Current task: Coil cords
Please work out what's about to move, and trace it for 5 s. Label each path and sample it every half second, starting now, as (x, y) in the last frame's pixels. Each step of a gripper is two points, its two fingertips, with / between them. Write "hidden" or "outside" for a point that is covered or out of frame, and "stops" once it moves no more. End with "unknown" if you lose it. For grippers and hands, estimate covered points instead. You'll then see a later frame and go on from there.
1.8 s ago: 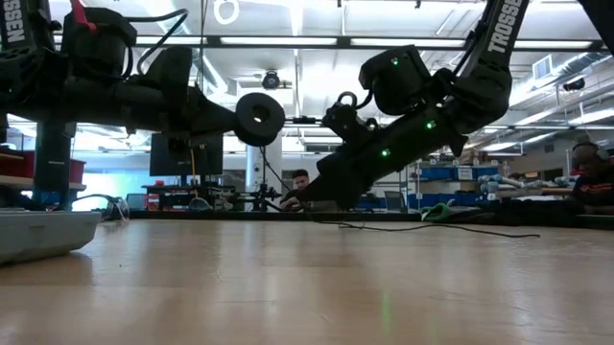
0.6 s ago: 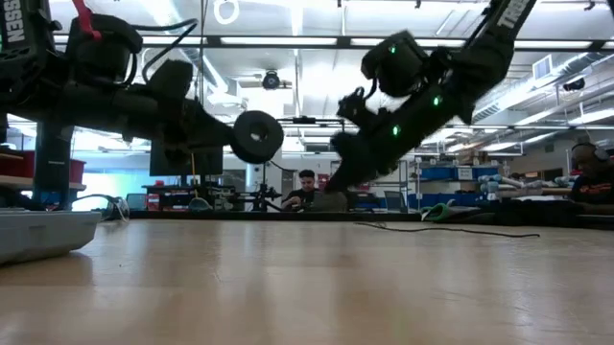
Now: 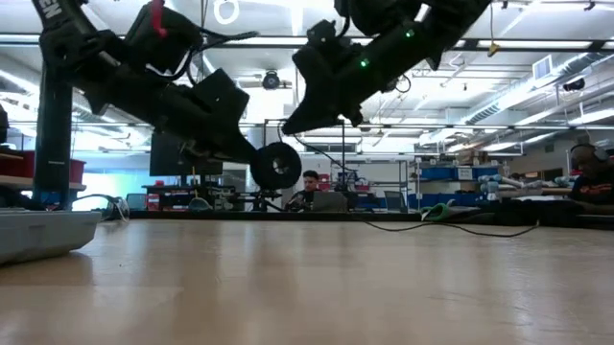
black spool: (276, 167) (287, 140) (290, 130) (294, 120) (277, 129) (261, 138) (248, 145) (250, 142) (252, 138) (254, 135) (262, 132)
thin black cord: (367, 222) (382, 221) (389, 220) (391, 241) (390, 240) (389, 238) (388, 238) (384, 238) (380, 238) (374, 238) (353, 236)
robot's left gripper: (263, 161)/(263, 161) (275, 134)/(275, 134) (277, 130)/(277, 130) (283, 115)/(283, 115) (271, 126)/(271, 126) (239, 150)/(239, 150) (236, 141)/(236, 141) (236, 142)/(236, 142) (238, 141)/(238, 141) (241, 132)/(241, 132) (244, 130)/(244, 130)
robot's right gripper: (286, 132)/(286, 132) (273, 147)/(274, 147) (259, 126)/(262, 127) (260, 134)/(260, 134) (269, 164)/(271, 164) (273, 151)/(277, 150) (274, 163)/(279, 164) (268, 158)/(273, 158) (280, 164)/(286, 162) (282, 169)/(286, 169) (257, 140)/(257, 140)

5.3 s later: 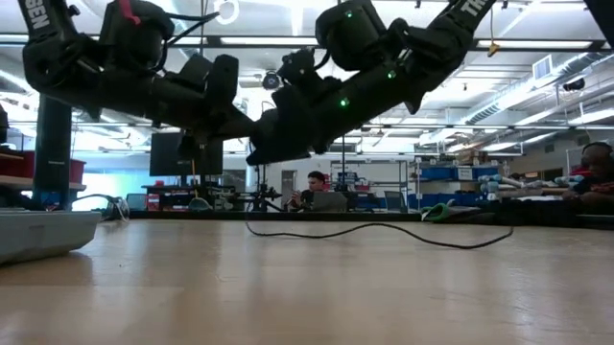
black spool: (274, 131) (280, 127) (282, 125) (283, 124) (281, 127) (248, 154) (241, 165) stops
robot's left gripper: (262, 130)/(262, 130) (268, 120)/(268, 120) (274, 112)/(274, 112) (272, 120)/(272, 120) (268, 121)/(268, 121) (237, 150)/(237, 150) (229, 160)/(229, 160) (228, 163)/(228, 163) stops
robot's right gripper: (251, 161)/(251, 161) (253, 165)/(253, 165) (257, 169)/(257, 169) (262, 172)/(262, 172) (281, 198)/(282, 198) (283, 201)/(284, 201) (298, 215)/(300, 214) (314, 169)/(316, 170) (316, 159)/(318, 161) (318, 162)/(319, 164) (297, 168)/(302, 173)

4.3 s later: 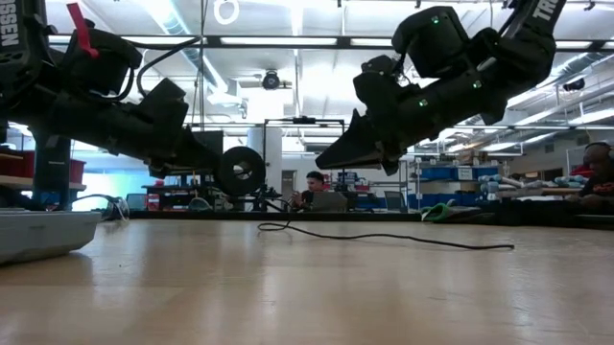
black spool: (240, 172) (241, 169) (242, 166) (244, 163) (243, 164) (244, 163) (244, 163) (247, 166) (251, 179) (251, 192) (253, 188)
thin black cord: (337, 238) (337, 238) (337, 238) (337, 238) (337, 238) (341, 237) (346, 237) (346, 204) (332, 155) (315, 156) (311, 206)
robot's left gripper: (228, 165)/(228, 165) (228, 167)/(228, 167) (230, 158)/(230, 158) (232, 157)/(232, 157) (231, 158)/(231, 158) (232, 156)/(232, 156) (232, 156)/(232, 156) (233, 157)/(233, 157) (243, 177)/(243, 176) (240, 182)/(240, 182) (245, 175)/(245, 175)
robot's right gripper: (318, 163)/(320, 165) (313, 155)/(316, 160) (287, 206)/(293, 206) (273, 213)/(280, 215) (273, 214)/(280, 216) (278, 221)/(284, 223) (290, 233)/(291, 233) (336, 194)/(336, 194) (301, 131)/(301, 131) (275, 76)/(275, 76) (265, 109)/(266, 109)

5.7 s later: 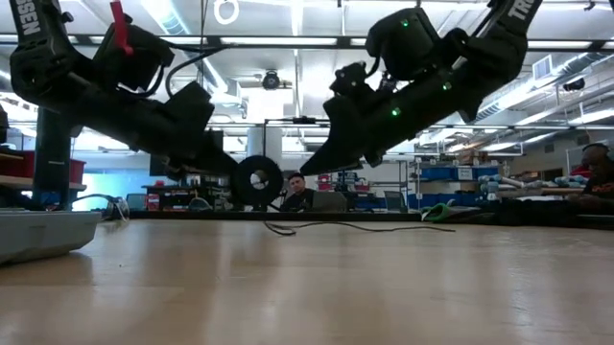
black spool: (257, 180) (268, 150) (274, 122) (275, 114) (275, 111) (275, 112) (274, 123) (273, 144) (283, 152) (286, 142) (289, 135)
thin black cord: (309, 224) (314, 203) (306, 203) (296, 228) (294, 227) (295, 228) (313, 223) (334, 206) (335, 221) (341, 200) (336, 197)
robot's left gripper: (245, 173)/(245, 173) (256, 145)/(256, 145) (262, 114)/(262, 114) (262, 113)/(262, 113) (263, 107)/(263, 107) (262, 108)/(262, 108) (261, 115)/(261, 115) (259, 142)/(259, 142) (272, 145)/(272, 145) (275, 136)/(275, 136) (277, 132)/(277, 132)
robot's right gripper: (303, 170)/(304, 171) (299, 168)/(304, 171) (295, 182)/(302, 183) (289, 209)/(293, 210) (273, 195)/(279, 198) (274, 195)/(275, 195) (314, 181)/(314, 181) (316, 131)/(316, 131) (311, 129)/(311, 129) (293, 103)/(293, 103) (274, 109)/(274, 109)

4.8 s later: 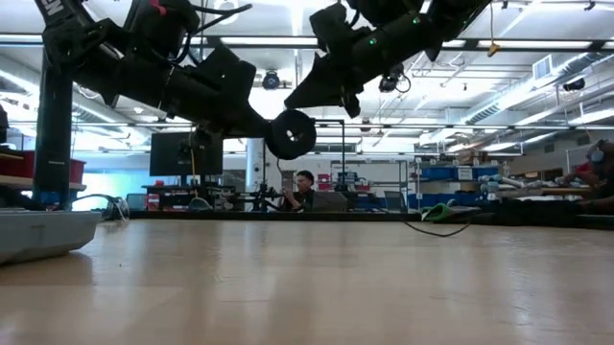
black spool: (290, 134) (288, 136) (288, 129) (279, 123) (267, 121) (270, 115) (274, 110) (277, 106) (277, 108) (276, 110) (265, 119)
thin black cord: (340, 197) (331, 195) (326, 188) (315, 179) (303, 172) (306, 167) (309, 162) (310, 156) (295, 164) (254, 211) (266, 219)
robot's left gripper: (277, 132)/(277, 132) (276, 135)/(276, 135) (277, 120)/(277, 120) (266, 118)/(266, 118) (253, 122)/(253, 122) (253, 123)/(253, 123) (259, 113)/(259, 113) (264, 106)/(264, 106) (264, 110)/(264, 110) (265, 108)/(265, 108) (251, 120)/(251, 120)
robot's right gripper: (286, 102)/(286, 102) (270, 105)/(272, 108) (273, 110)/(276, 115) (304, 158)/(307, 162) (316, 150)/(321, 154) (300, 129)/(309, 135) (299, 129)/(307, 136) (300, 129)/(305, 133) (283, 106)/(283, 106) (240, 159)/(240, 159) (287, 191)/(287, 191)

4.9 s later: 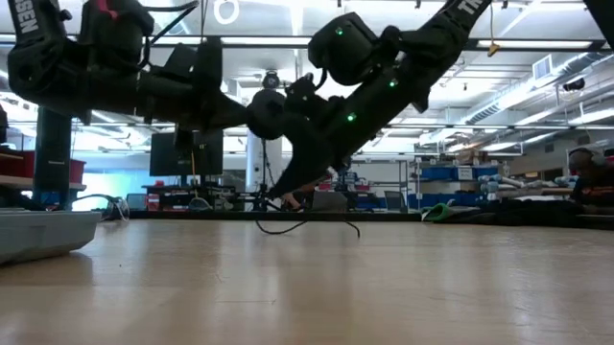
black spool: (270, 115) (249, 135) (244, 148) (235, 164) (235, 164) (234, 166) (236, 165) (245, 156) (264, 140) (276, 117) (252, 134)
thin black cord: (260, 225) (287, 197) (293, 196) (286, 226) (287, 226) (295, 189) (303, 117) (293, 89) (282, 104) (287, 152) (270, 179)
robot's left gripper: (256, 115)/(256, 115) (234, 137)/(234, 137) (228, 149)/(228, 149) (220, 163)/(220, 163) (220, 163)/(220, 163) (220, 165)/(220, 165) (219, 167)/(219, 167) (233, 151)/(233, 151) (252, 134)/(252, 134) (263, 113)/(263, 113) (237, 132)/(237, 132)
robot's right gripper: (276, 193)/(276, 193) (290, 144)/(290, 144) (285, 135)/(286, 136) (294, 160)/(299, 161) (285, 229)/(294, 228) (311, 212)/(311, 212) (291, 105)/(291, 105) (275, 71)/(275, 71) (268, 89)/(268, 89) (279, 149)/(279, 149) (288, 167)/(292, 167)

